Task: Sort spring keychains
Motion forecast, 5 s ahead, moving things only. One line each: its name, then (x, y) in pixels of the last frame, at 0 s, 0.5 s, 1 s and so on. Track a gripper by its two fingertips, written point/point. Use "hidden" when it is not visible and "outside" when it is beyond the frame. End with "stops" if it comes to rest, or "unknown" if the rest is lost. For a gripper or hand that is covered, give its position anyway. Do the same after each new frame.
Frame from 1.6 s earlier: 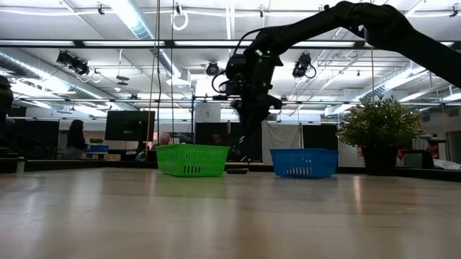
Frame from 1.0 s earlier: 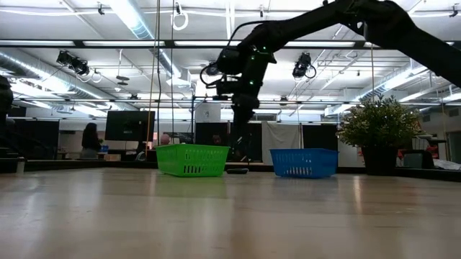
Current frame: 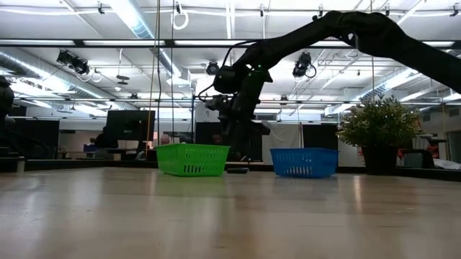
robot's left gripper: outside outside (178, 3)/outside (183, 7)/(186, 3) (180, 13)/(183, 10) (183, 11)/(185, 8) (183, 12)/(185, 9) (182, 12)/(185, 9) (181, 14)/(184, 11) stops
robot's right gripper: (224, 147)/(232, 150) (251, 112)/(254, 115) (288, 109)/(285, 110) (268, 110)/(263, 107) (246, 131)/(242, 128) (245, 145)/(241, 143) (255, 153)/(251, 152) (252, 160)/(248, 159) (245, 136)/(245, 137) (230, 77)/(234, 81) (223, 104)/(227, 111)

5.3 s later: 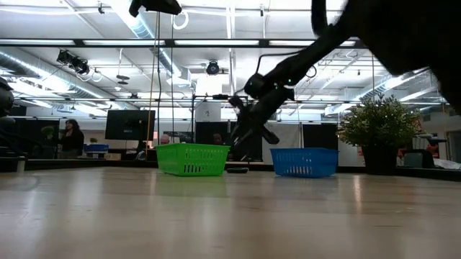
robot's left gripper: (179, 18)/(182, 15) (180, 18)/(182, 15) (179, 19)/(182, 16) (187, 33)/(190, 30) (212, 81)/(215, 77) (219, 131)/(229, 124) (219, 163)/(233, 157) (223, 171)/(235, 166) (230, 169)/(234, 167) (224, 169)/(224, 169) (223, 117)/(223, 117)
robot's right gripper: (229, 136)/(234, 141) (236, 151)/(245, 158) (232, 148)/(246, 161) (238, 101)/(249, 116) (249, 48)/(257, 64) (250, 35)/(258, 53) (246, 28)/(254, 47) (240, 22)/(247, 41) (239, 21)/(246, 40) (238, 20)/(245, 39) (250, 4)/(256, 24)

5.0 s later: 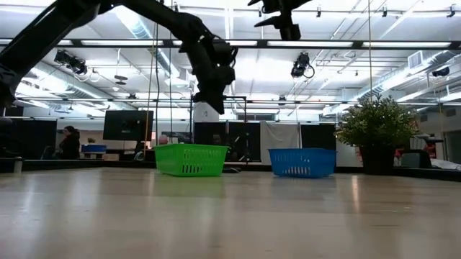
black spring keychain: (230, 170) (230, 169) (230, 168) (231, 167) (232, 165) hidden (218, 168) hidden hidden hidden (215, 94)
robot's left gripper: (223, 117)/(223, 117) (224, 146)/(232, 143) (220, 169)/(233, 166) (227, 171)/(235, 167) (236, 168)/(237, 167) (220, 152)/(220, 152) (216, 145)/(219, 145) (204, 173)/(214, 171) (213, 173)/(214, 173) (214, 154)/(214, 154) (214, 98)/(214, 97)

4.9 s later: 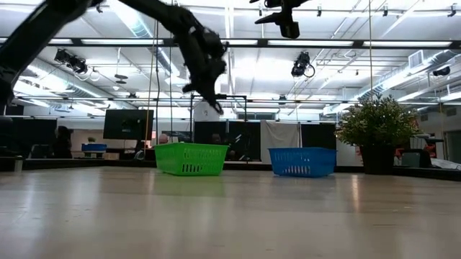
black spring keychain: (217, 106) (209, 46) (191, 15) (194, 40) (197, 87) (191, 121) (192, 144) (193, 160) (195, 169) stops
robot's left gripper: (214, 110)/(215, 110) (208, 50)/(208, 50) (189, 21)/(189, 21) (192, 43)/(192, 43) (194, 87)/(194, 87) (189, 118)/(189, 118) (194, 147)/(194, 147) (192, 154)/(195, 153) (192, 131)/(197, 128) (208, 76)/(209, 75) (189, 2)/(189, 2)
robot's right gripper: (252, 3)/(257, 22) (254, 5)/(258, 24) (253, 4)/(257, 23) (253, 4)/(257, 23) (255, 6)/(259, 25) (256, 7)/(260, 26) (256, 7)/(260, 26) (256, 7)/(260, 26) (257, 9)/(261, 27) (261, 10)/(265, 29) (261, 11)/(266, 30)

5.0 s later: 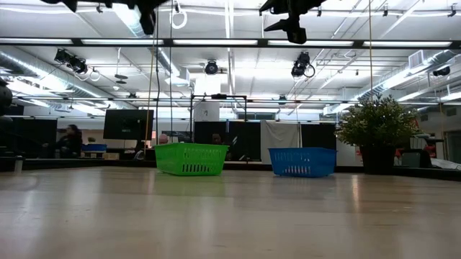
robot's left gripper: (189, 2)/(189, 2) outside (125, 1)/(124, 1) (126, 24)/(126, 24) (127, 72)/(127, 72) (123, 75)/(123, 74) (122, 69)/(122, 68) stops
robot's right gripper: (261, 11)/(266, 30) (261, 11)/(266, 30) (261, 11)/(266, 30) (261, 11)/(265, 30) (259, 10)/(263, 28) (258, 9)/(263, 27) (272, 11)/(272, 13) (299, 26)/(299, 26) outside outside outside

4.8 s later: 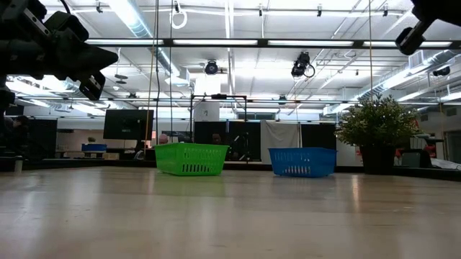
robot's right gripper: outside (387, 1)/(387, 1) (376, 51)/(376, 51) (373, 72)/(372, 74) (374, 72)/(371, 75) stops

